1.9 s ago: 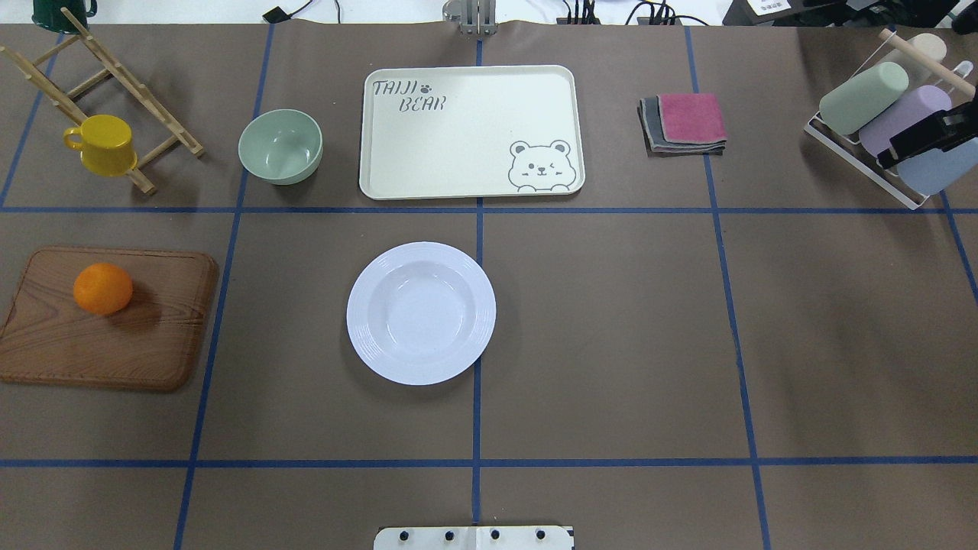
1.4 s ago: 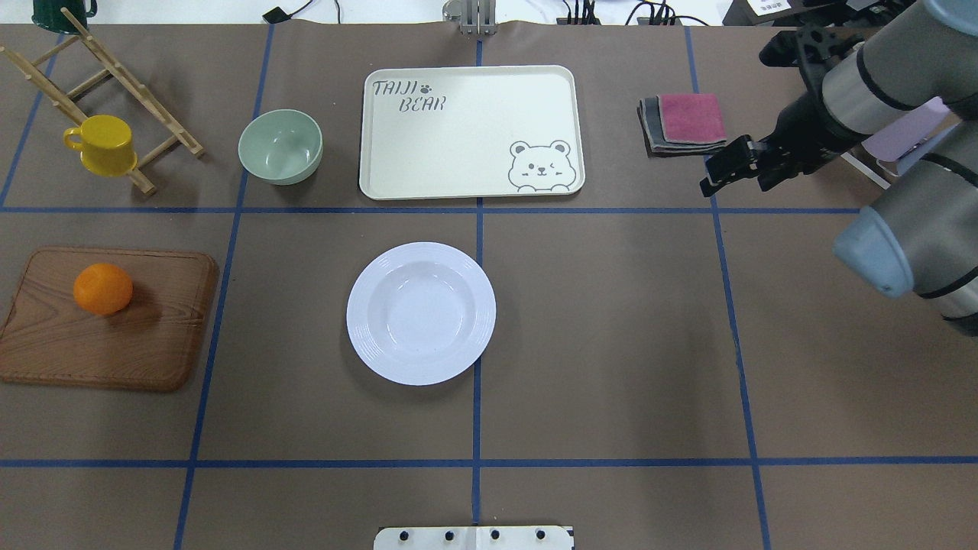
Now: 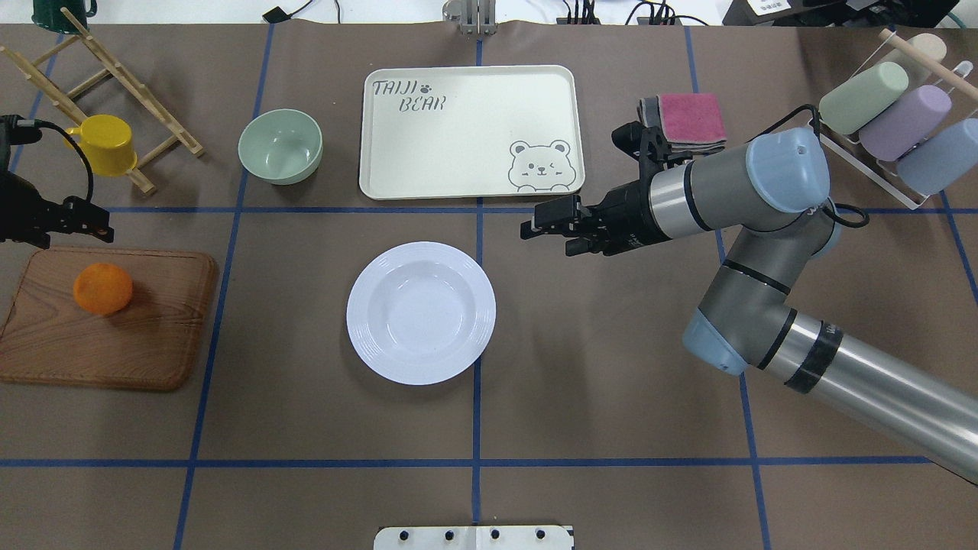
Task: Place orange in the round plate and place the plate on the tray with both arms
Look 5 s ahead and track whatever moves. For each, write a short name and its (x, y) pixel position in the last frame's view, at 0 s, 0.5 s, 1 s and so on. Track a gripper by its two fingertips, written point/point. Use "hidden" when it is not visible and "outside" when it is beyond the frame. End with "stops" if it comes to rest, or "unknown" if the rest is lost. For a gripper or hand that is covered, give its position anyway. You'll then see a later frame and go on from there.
orange: (102, 289) (102, 289) (102, 289) (104, 290) (120, 285) (178, 274) (303, 281) (401, 291) (417, 290) (418, 294) (409, 295)
robot's left gripper: (47, 241)/(107, 236) (71, 260)/(127, 254) (77, 271)/(133, 265) (83, 281)/(137, 275) (94, 287)/(139, 282) (164, 259)/(212, 252) (315, 274)/(364, 263) (364, 284)/(414, 272) (358, 275)/(420, 260) (323, 262)/(386, 250) (313, 257)/(377, 245)
robot's right gripper: (521, 233)/(564, 249) (510, 246)/(552, 262) (507, 250)/(549, 265) (506, 250)/(548, 266) (503, 256)/(545, 271) (490, 278)/(528, 289) (470, 293)/(506, 304) (473, 306)/(507, 316) (462, 312)/(496, 321) (455, 309)/(485, 317) (440, 311)/(470, 319)

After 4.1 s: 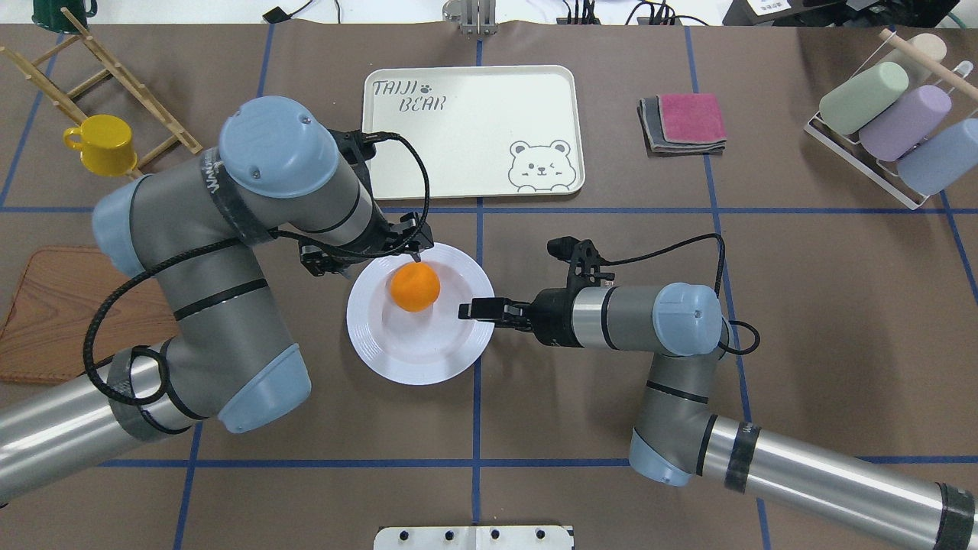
orange: (414, 286) (420, 298) (403, 293) (367, 298) (372, 273) (377, 231) (398, 154) (437, 101) (466, 99) (474, 105) (485, 109)
white round plate: (420, 312) (411, 312) (401, 312) (389, 310) (389, 292) (391, 254) (412, 177) (446, 122) (470, 118) (477, 124) (482, 130)
robot's left gripper: (351, 270)/(413, 255) (318, 261)/(382, 249) (313, 256)/(376, 245) (307, 247)/(371, 236) (288, 235)/(352, 225) (234, 210)/(302, 207) (175, 177)/(246, 182) (144, 163)/(214, 170) (141, 162)/(212, 169) stops
robot's right gripper: (459, 311)/(492, 320) (450, 308)/(480, 316) (439, 312)/(467, 319) (447, 312)/(450, 313) (445, 303)/(447, 304) (448, 263)/(449, 264) (475, 190)/(475, 192) (486, 143)/(487, 145) (505, 142)/(506, 144) (506, 132)/(518, 153) (534, 128)/(572, 162)

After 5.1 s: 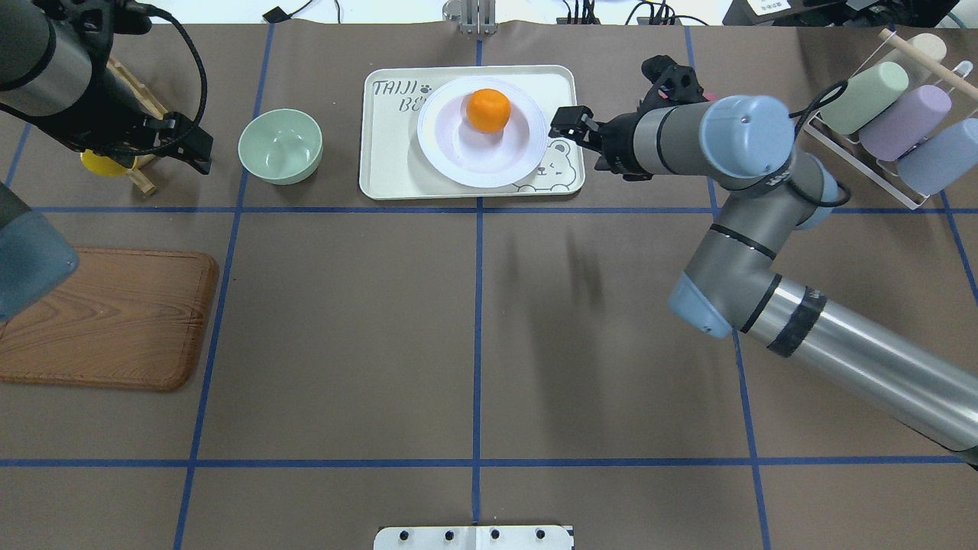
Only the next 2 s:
robot's left gripper: (132, 160)/(203, 167) (54, 176)/(124, 191) outside outside outside
robot's right gripper: (553, 132)/(595, 163) (661, 130)/(718, 140) (805, 136)/(870, 130) (948, 163)/outside outside

